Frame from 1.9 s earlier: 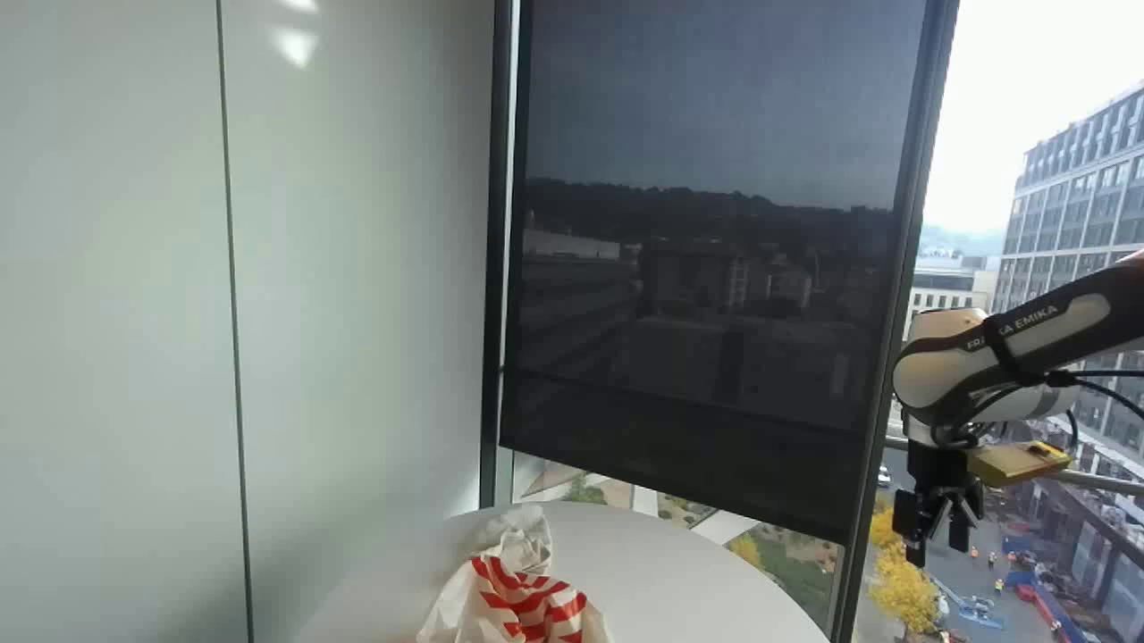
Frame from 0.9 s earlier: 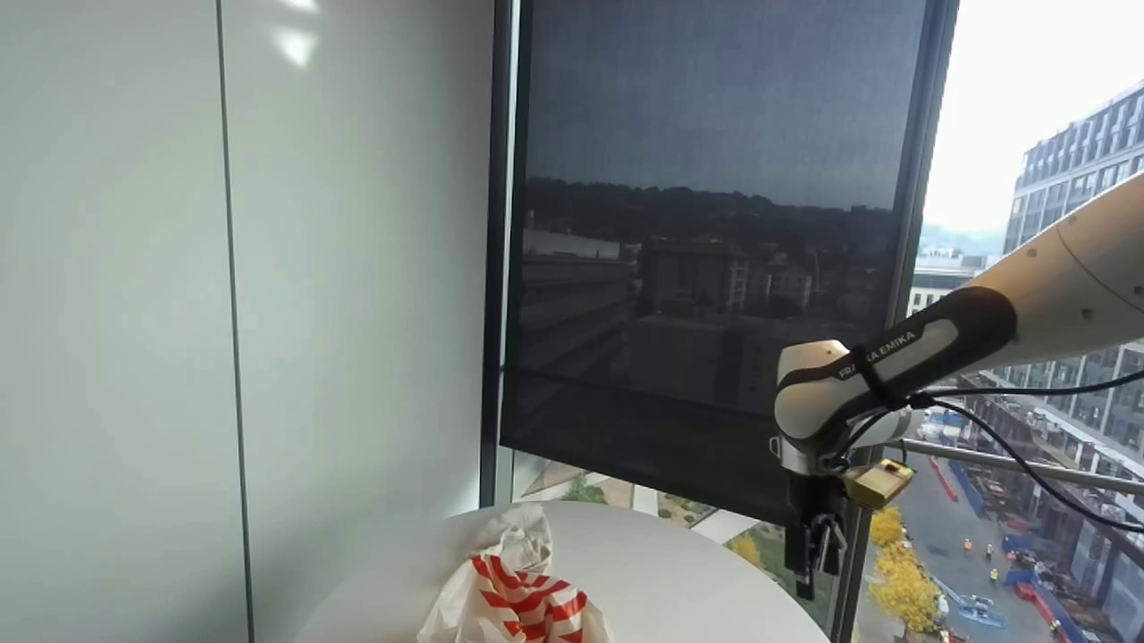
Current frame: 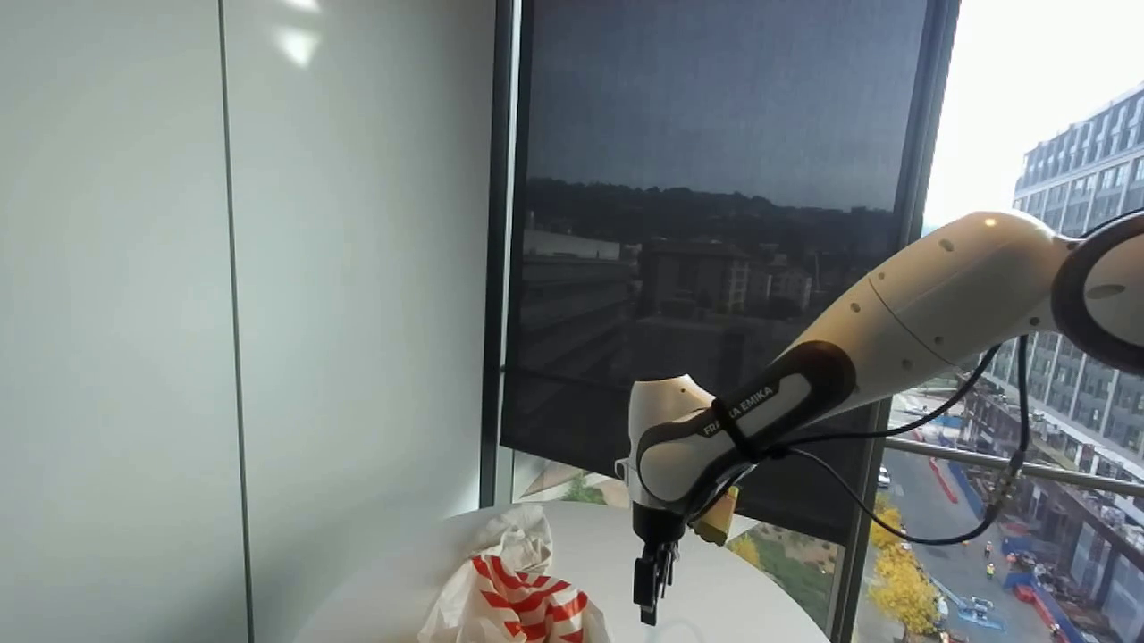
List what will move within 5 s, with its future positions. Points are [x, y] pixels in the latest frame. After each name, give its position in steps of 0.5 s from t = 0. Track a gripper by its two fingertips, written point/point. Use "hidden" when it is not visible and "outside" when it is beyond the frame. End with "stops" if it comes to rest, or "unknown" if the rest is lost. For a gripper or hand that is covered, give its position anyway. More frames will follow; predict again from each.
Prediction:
brown plush animal: hidden hidden hidden hidden hidden hidden hidden [647, 591] [662, 601] [689, 619] [717, 636]
gripper: [665, 582]/[651, 620] [664, 594]/[650, 633] [620, 634]/outside outside outside outside outside [604, 618]/[602, 626] [699, 565]/[696, 571] [743, 608]/[741, 614] [736, 632]/outside

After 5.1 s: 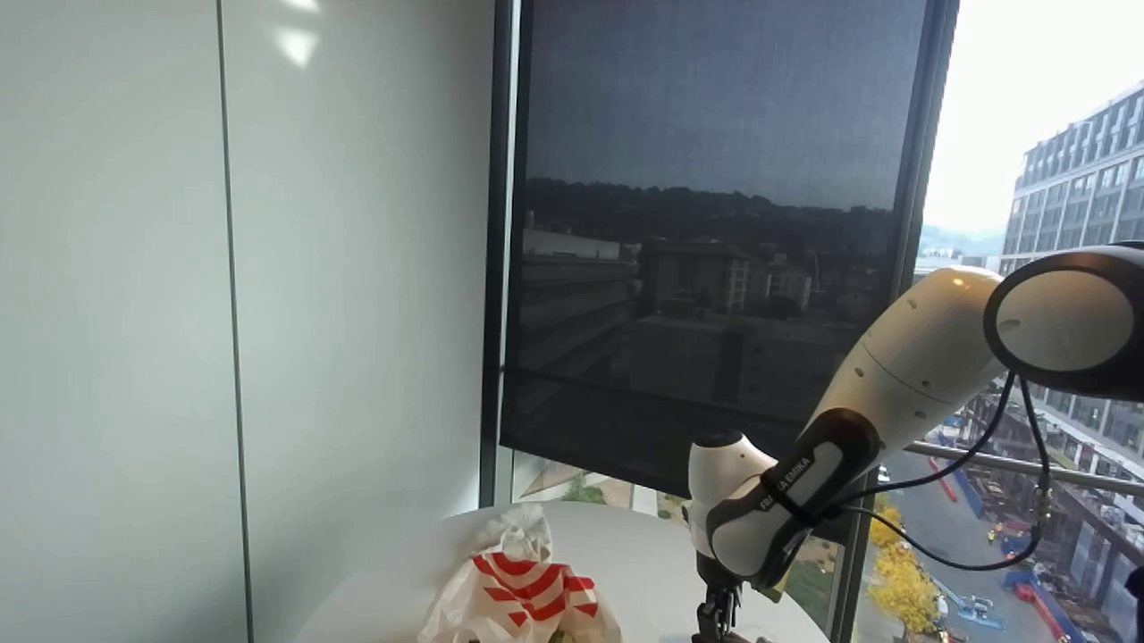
small yellow tub with orange lid: hidden hidden hidden hidden hidden hidden hidden hidden hidden [635, 602] [702, 616]
gripper: [729, 625]/outside [678, 606]/outside [617, 641]/outside outside outside outside outside outside outside [630, 592]/[632, 616] [711, 610]/[711, 633]

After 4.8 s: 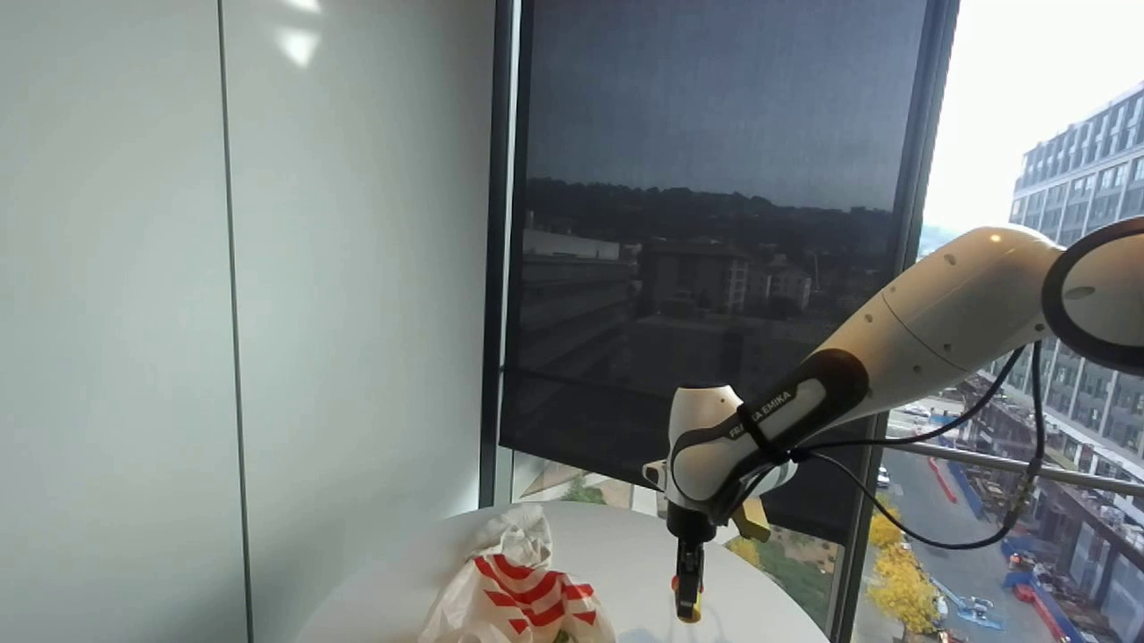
small yellow tub with orange lid: [688, 598] [720, 639] hidden hidden hidden hidden hidden hidden hidden hidden hidden
gripper: [686, 591]/[686, 614] [718, 635]/outside [714, 636]/outside [651, 613]/outside outside outside outside outside outside outside outside

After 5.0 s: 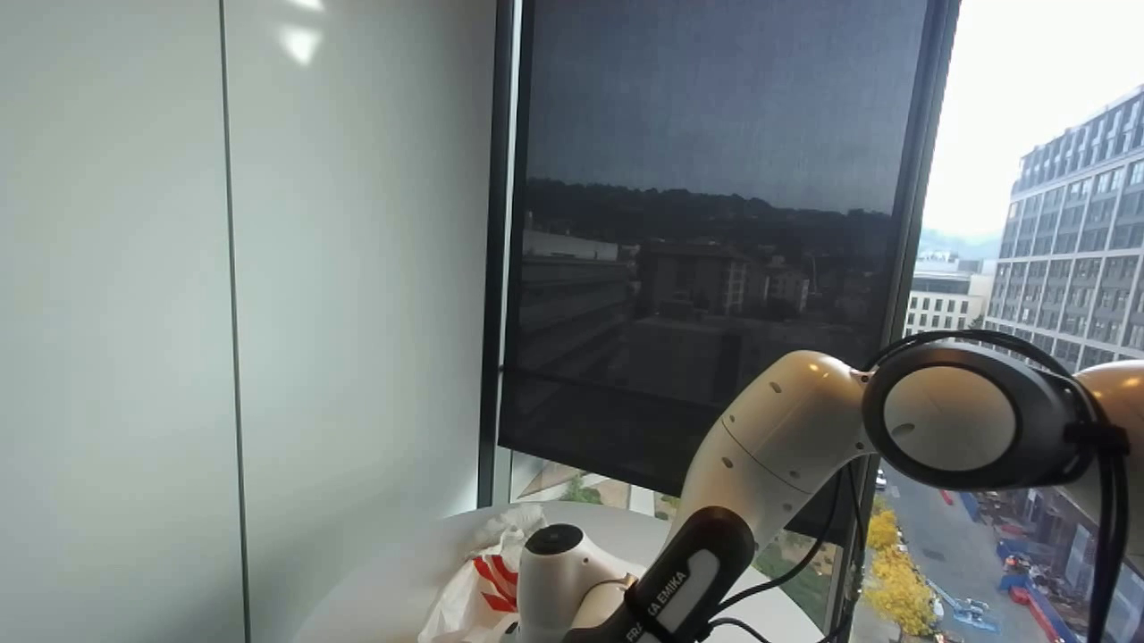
gripper: outside outside outside [723, 641]/outside [723, 637]/outside [710, 630]/outside [685, 600]/[687, 641] [619, 587]/[621, 631] outside outside outside

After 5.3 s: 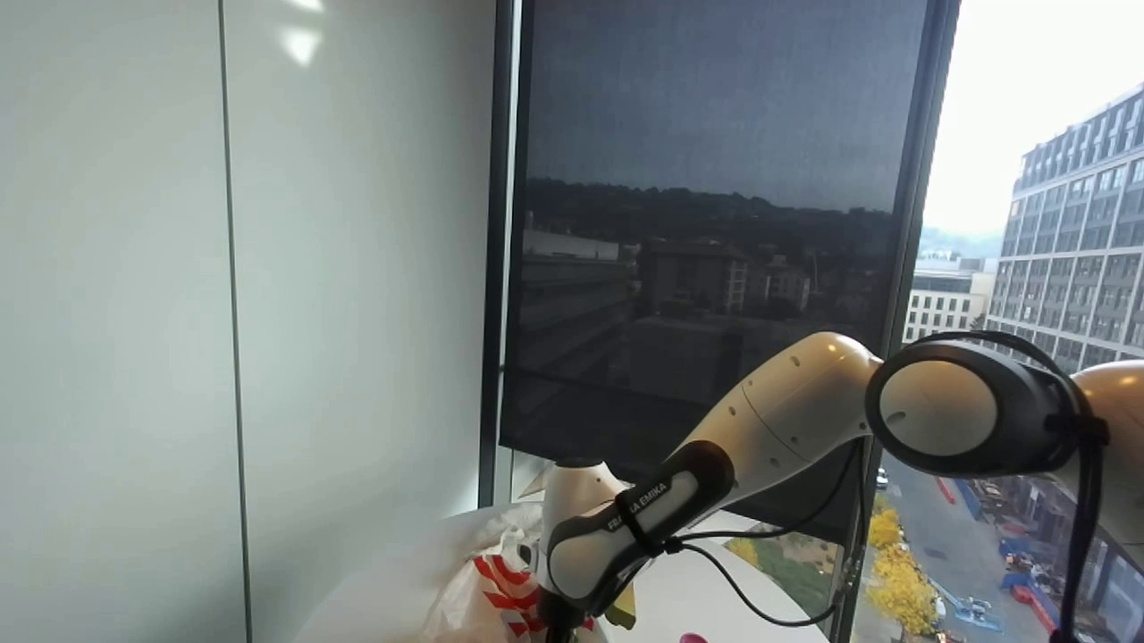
green toy fruit: hidden hidden hidden hidden hidden hidden hidden hidden [571, 612] [618, 601] [657, 605]
gripper: outside [562, 635]/outside [556, 637]/outside [564, 625]/outside [574, 623]/outside [572, 612]/outside [567, 622]/outside [552, 605]/outside [563, 598]/[548, 631] [627, 584]/[611, 610] [675, 582]/[657, 607]

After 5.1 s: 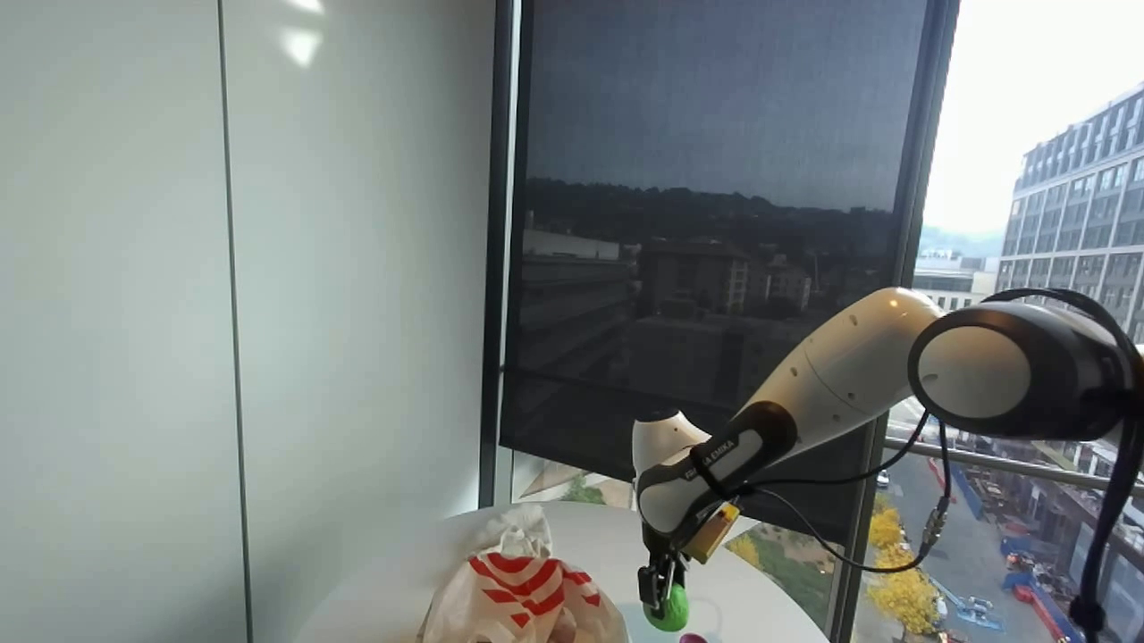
gripper: [679, 587]/[660, 614] [677, 595]/[659, 628] [657, 575]/[637, 610] [607, 549]/[595, 590] [571, 610]/outside outside outside outside outside outside outside

